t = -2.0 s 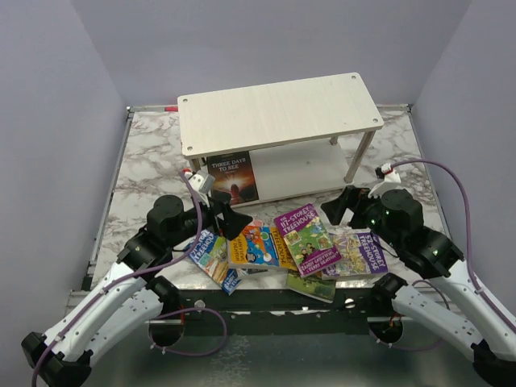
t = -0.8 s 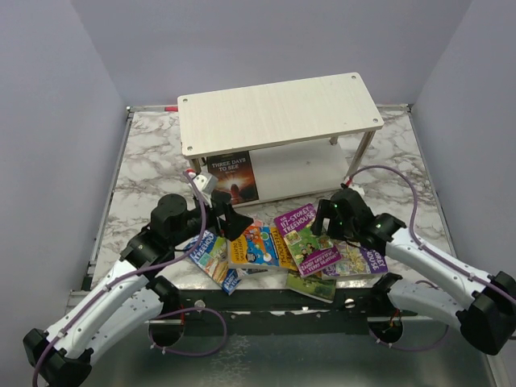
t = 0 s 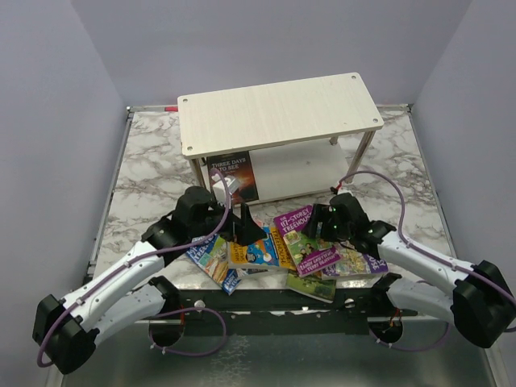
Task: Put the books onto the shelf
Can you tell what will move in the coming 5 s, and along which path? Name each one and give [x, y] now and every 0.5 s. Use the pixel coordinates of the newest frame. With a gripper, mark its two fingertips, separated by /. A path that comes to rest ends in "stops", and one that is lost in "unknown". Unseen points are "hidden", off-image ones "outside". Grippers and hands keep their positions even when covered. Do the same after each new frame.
purple 117-Storey Treehouse book: [307, 240] [301, 243] [298, 242] [296, 238] [291, 233] [289, 228] [287, 224] [284, 220] [281, 215] [278, 211] [276, 206]
robot's left gripper: [248, 225]/[266, 233] [260, 243]/[280, 251] [258, 243]/[280, 248] [258, 243]/[281, 244] [269, 241]/[286, 238] [278, 236]/[285, 233] [281, 233]/[284, 232] [280, 226]/[281, 226] [277, 222]/[278, 222] [273, 217]/[275, 217] [272, 212]/[273, 213]
robot's right gripper: [304, 231]/[322, 232] [310, 237]/[313, 237] [311, 235]/[311, 235] [310, 233]/[311, 233] [305, 226]/[305, 226] [304, 220]/[304, 220] [304, 219]/[306, 220] [303, 232]/[305, 229] [304, 243]/[303, 238] [303, 236]/[302, 233] [301, 232]/[301, 231]

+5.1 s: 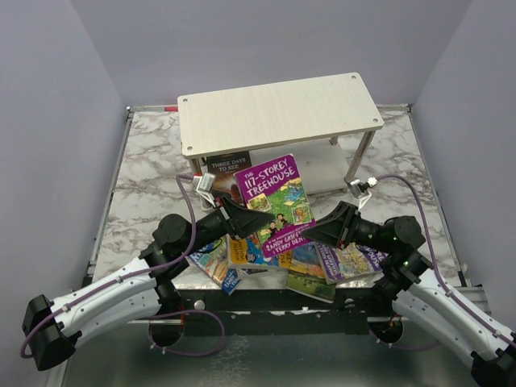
purple 117-Storey Treehouse book: [276, 206] [278, 200] [277, 152] [259, 138] [240, 123] [222, 109] [223, 109] stops
robot's left gripper: [272, 211]/[273, 212] [265, 204]/[271, 209] [230, 196]/[248, 204] [217, 205]/[240, 219] [218, 207]/[241, 223] stops
robot's right gripper: [301, 231]/[300, 230] [305, 224]/[304, 222] [300, 181]/[301, 180] [268, 146]/[269, 147] [246, 128]/[248, 129] [236, 130]/[239, 132] [237, 128]/[240, 130] [236, 126]/[243, 130] [238, 128]/[249, 133] [252, 137]/[265, 139] [235, 159]/[235, 159]

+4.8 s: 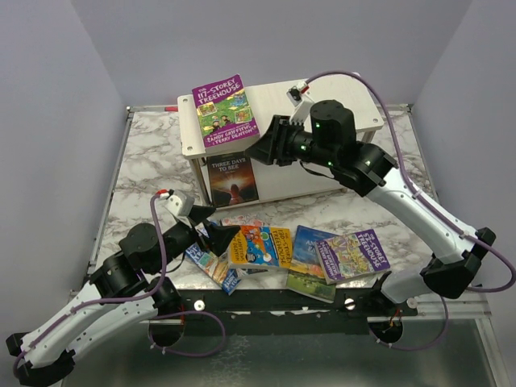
robot's left gripper: [216, 208]/[239, 225] [214, 208]/[237, 225] [212, 208]/[236, 225] [212, 208]/[235, 225] [215, 209]/[239, 225] [226, 216]/[250, 226] [225, 242]/[250, 239] [222, 259]/[246, 251] [232, 259]/[247, 253] stops
robot's right gripper: [246, 152]/[253, 152] [224, 160]/[224, 160] [211, 154]/[211, 154] [208, 156]/[208, 156] [249, 169]/[255, 167] [291, 215]/[307, 214] [291, 234]/[307, 234] [286, 240]/[301, 239] stops

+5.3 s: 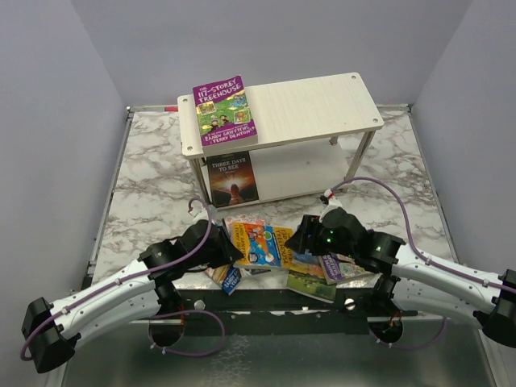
orange 130-Storey Treehouse book: [263, 246] [260, 230] [259, 218] [256, 209] [254, 203] [253, 200] [252, 196] [263, 193] [287, 194] [322, 203] [316, 224]
robot's left gripper: [238, 256]/[242, 255] [241, 244]/[244, 243] [236, 230]/[239, 229] [235, 224]/[236, 222] [233, 217]/[234, 215] [233, 214]/[234, 213] [234, 214]/[235, 212] [238, 214]/[238, 212] [244, 225]/[250, 216] [243, 227]/[258, 220] [248, 227]/[266, 230]
robot's right gripper: [286, 243]/[300, 243] [285, 250]/[298, 250] [274, 252]/[281, 255] [266, 232]/[268, 239] [247, 229]/[250, 240] [241, 208]/[245, 221] [246, 205]/[250, 215] [254, 205]/[254, 207] [288, 207]/[289, 209] [318, 220]/[320, 222] [320, 242]/[321, 242]

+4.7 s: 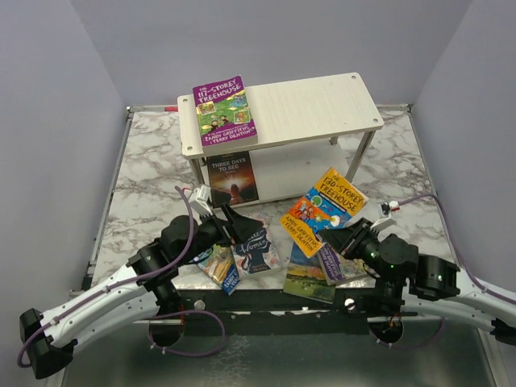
orange 130-Storey Treehouse book: [324, 212] [310, 232] [286, 239] [277, 241] [269, 234] [257, 222] [250, 215] [250, 213] [251, 175] [236, 117] [218, 95]
robot's left gripper: [244, 225]/[262, 222] [251, 230]/[268, 235] [258, 240]/[268, 250] [263, 252]/[264, 255] [262, 251]/[262, 253] [253, 236]/[253, 239] [248, 232]/[248, 234] [248, 227]/[247, 233] [226, 209]/[236, 221] [217, 210]/[237, 223] [220, 213]/[242, 229]
robot's right gripper: [322, 230]/[323, 231] [317, 250]/[318, 249] [296, 258]/[297, 256] [287, 259]/[288, 257] [286, 261]/[287, 250] [274, 262]/[273, 251] [273, 253]/[273, 249] [274, 251]/[274, 248] [281, 218]/[282, 215] [246, 157]/[249, 154] [237, 129]/[239, 129]

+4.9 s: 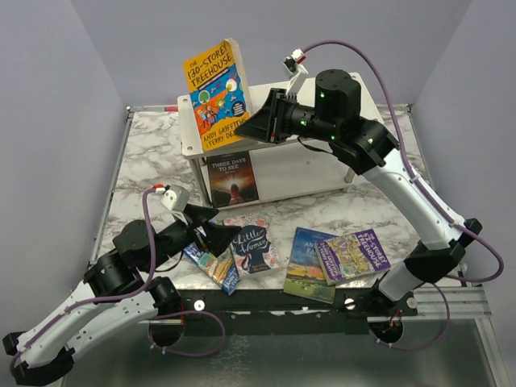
orange 130-Storey Treehouse book: [218, 95] [214, 95] [213, 103] [217, 103] [221, 103] [223, 104] stops
robot's right gripper: [237, 130]/[240, 130] [235, 120]/[237, 121] [231, 126]/[233, 128] [234, 127]/[236, 129] [238, 124]/[239, 127] [240, 123]/[243, 128] [242, 122]/[248, 129] [261, 118]/[269, 120] [270, 112]/[270, 112] [258, 119]/[258, 119] [256, 122]/[256, 122]

